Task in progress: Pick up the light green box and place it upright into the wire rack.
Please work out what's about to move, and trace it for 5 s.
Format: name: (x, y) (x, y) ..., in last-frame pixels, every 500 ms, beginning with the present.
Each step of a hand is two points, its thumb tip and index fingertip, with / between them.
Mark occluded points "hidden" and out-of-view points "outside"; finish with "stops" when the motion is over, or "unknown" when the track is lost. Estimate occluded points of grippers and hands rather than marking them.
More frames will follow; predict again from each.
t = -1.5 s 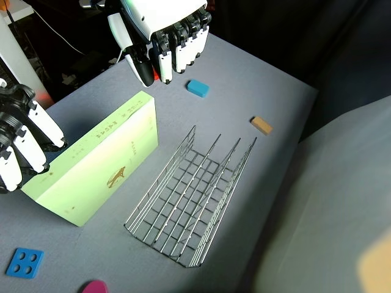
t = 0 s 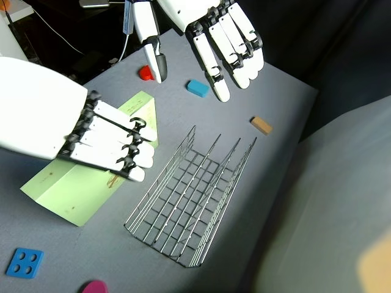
light green box: (97, 158) (97, 158) (97, 158) (97, 158) (95, 158) (86, 159) (95, 156) (118, 150) (142, 148) (167, 147) (176, 152)
left robot hand: (76, 119)/(153, 136) (76, 123)/(152, 140) (81, 127)/(154, 143) (85, 131)/(150, 145) (95, 131)/(135, 146) (89, 128)/(123, 141) (102, 118)/(138, 130) (126, 103)/(170, 116) (150, 102)/(194, 113) (175, 110)/(211, 118) (181, 116)/(215, 127)
right robot hand: (161, 81)/(225, 100) (174, 78)/(236, 95) (177, 77)/(236, 93) (178, 75)/(236, 92) (177, 76)/(234, 94) (177, 75)/(234, 93) (178, 75)/(235, 92) (178, 74)/(237, 91) (179, 73)/(238, 90) (180, 73)/(239, 90) (185, 72)/(242, 88)

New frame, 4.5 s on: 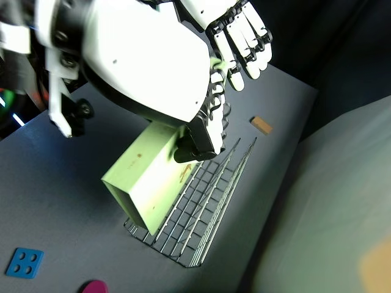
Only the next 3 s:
light green box: (167, 147) (176, 152) (175, 160) (172, 175) stops
left robot hand: (175, 110)/(211, 118) (181, 116)/(215, 127) (180, 125)/(209, 135) (175, 143)/(203, 153) (175, 145)/(203, 155) (170, 147)/(212, 162) (162, 134)/(220, 152)
right robot hand: (180, 73)/(239, 90) (185, 72)/(242, 88) (194, 70)/(246, 85) (192, 71)/(243, 87) (184, 71)/(236, 88) (171, 74)/(225, 94) (156, 78)/(210, 101)

